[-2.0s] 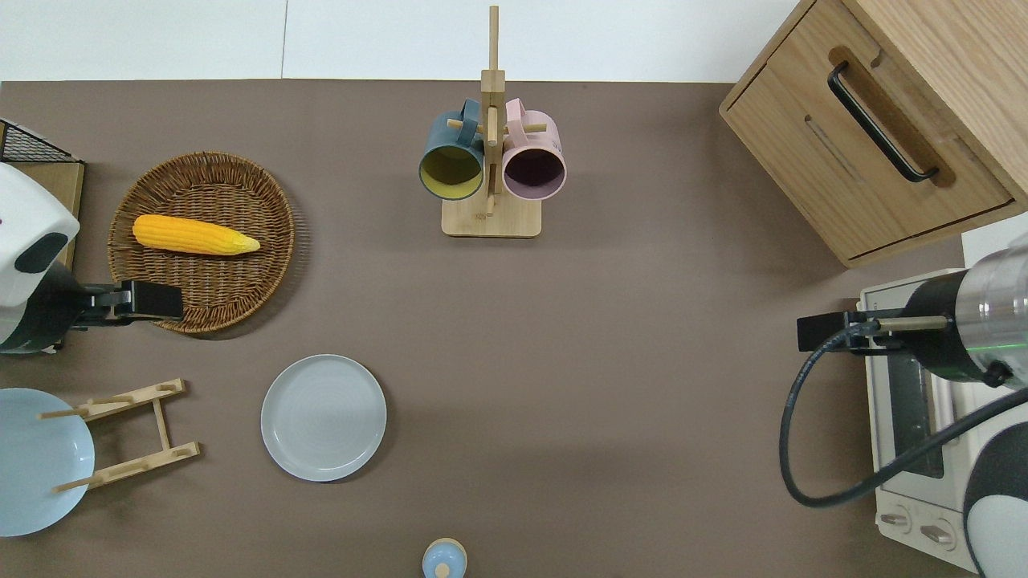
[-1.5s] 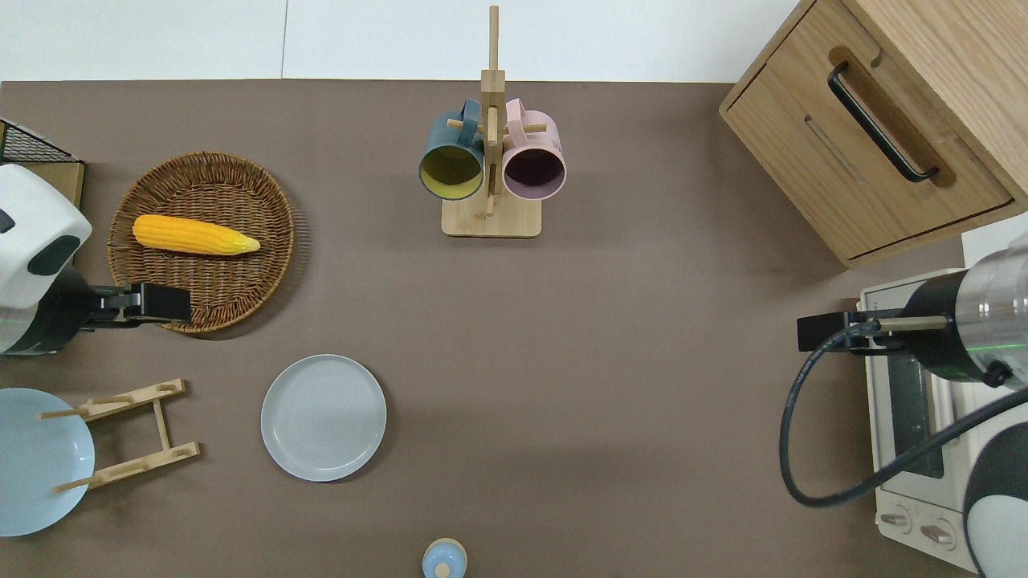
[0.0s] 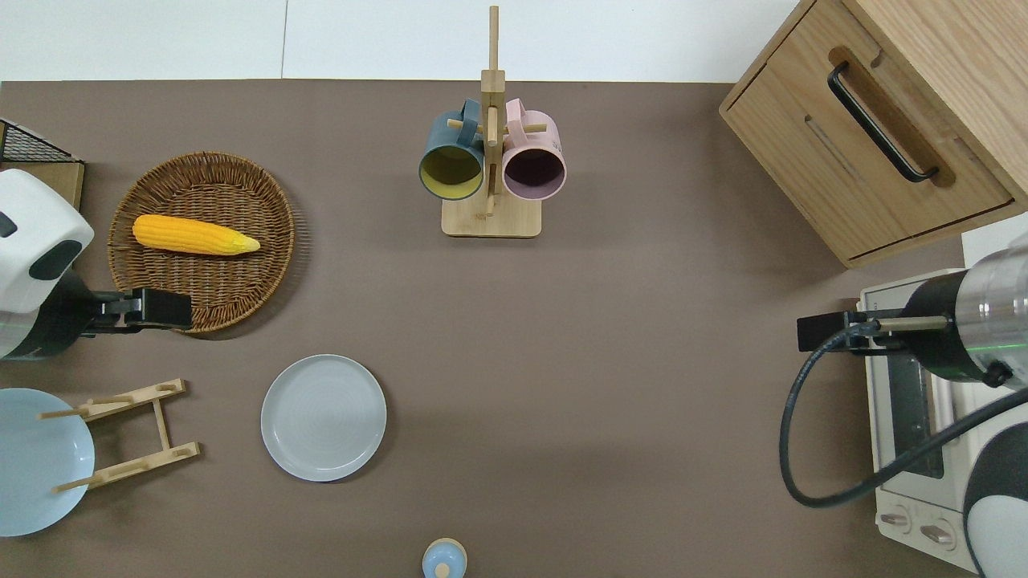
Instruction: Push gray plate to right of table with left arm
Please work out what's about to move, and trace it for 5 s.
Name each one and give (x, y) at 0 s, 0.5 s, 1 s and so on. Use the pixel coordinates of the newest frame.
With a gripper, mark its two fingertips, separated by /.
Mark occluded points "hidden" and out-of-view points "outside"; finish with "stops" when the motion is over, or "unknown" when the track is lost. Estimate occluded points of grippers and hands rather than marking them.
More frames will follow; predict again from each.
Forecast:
robot's left gripper: (187, 321)/(97, 329) (188, 328)/(99, 337) (204, 353)/(123, 364) (235, 366)/(163, 373) (248, 388)/(183, 393) (266, 415)/(207, 421) (272, 420)/(217, 428) (289, 427)/(234, 437) (293, 430)/(247, 439) (288, 433)/(257, 440) (277, 435)/(270, 436)

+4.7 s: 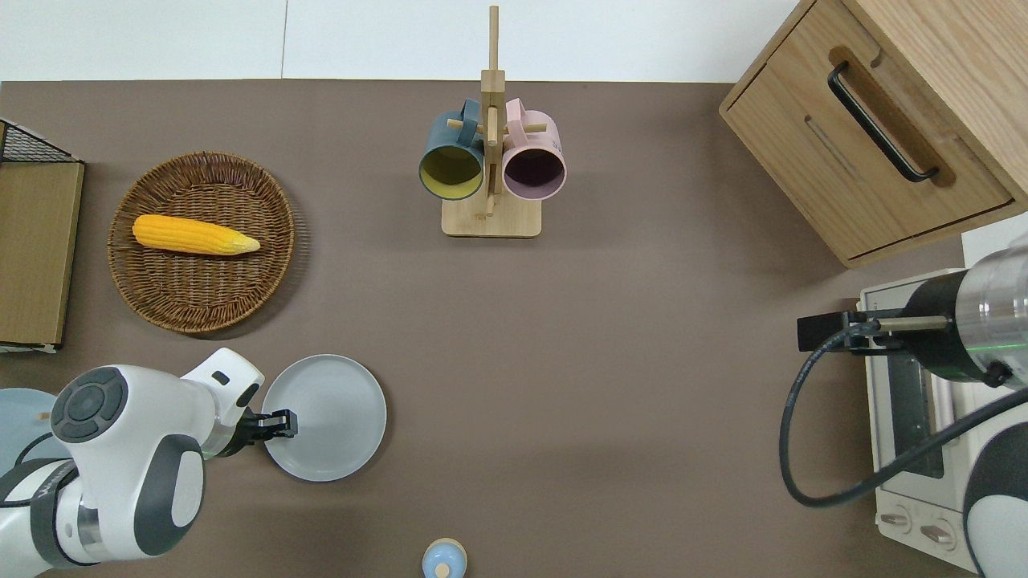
gray plate: (323, 417) (329, 419) (343, 421) (359, 423) (392, 428) (419, 430) (444, 430) (482, 425) (515, 422) (536, 422) (560, 418)
robot's left gripper: (282, 434)/(264, 438) (274, 434)/(272, 435) (275, 434)/(272, 435) (305, 436)/(302, 437) (341, 438)/(339, 438) (373, 444)/(370, 445) (405, 448)/(403, 449) (428, 448)/(426, 449) (465, 448)/(463, 449) (502, 455)/(500, 456) (526, 451)/(524, 452)

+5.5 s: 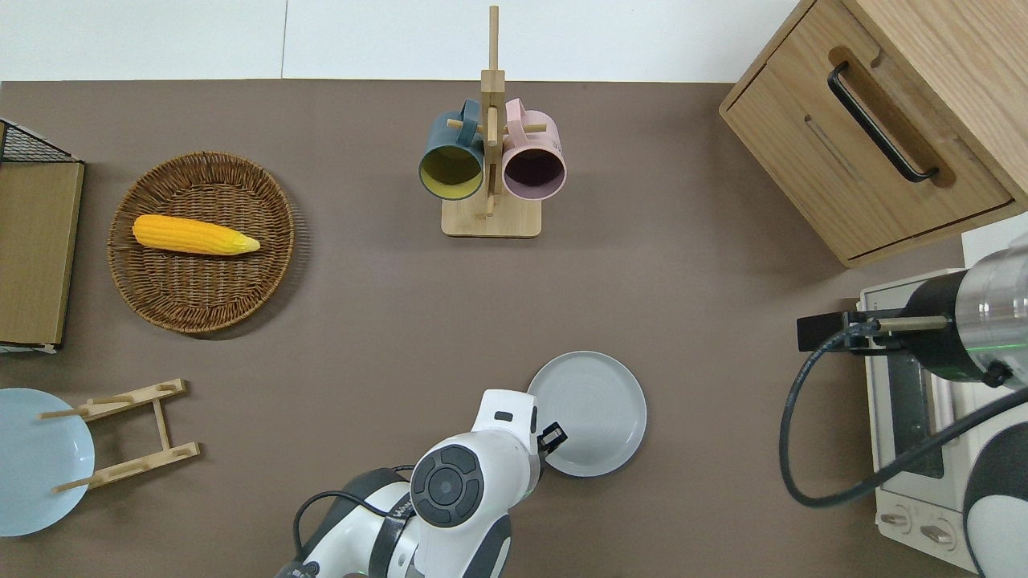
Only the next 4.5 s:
robot's left gripper: (542, 450)/(540, 452) (547, 448)/(536, 457) (564, 431)/(526, 464) (519, 406)/(468, 439) (415, 380)/(354, 394) (319, 342)/(255, 348) (264, 310)/(193, 317) (234, 327)/(153, 327) (220, 327)/(132, 327) (217, 325)/(129, 325)

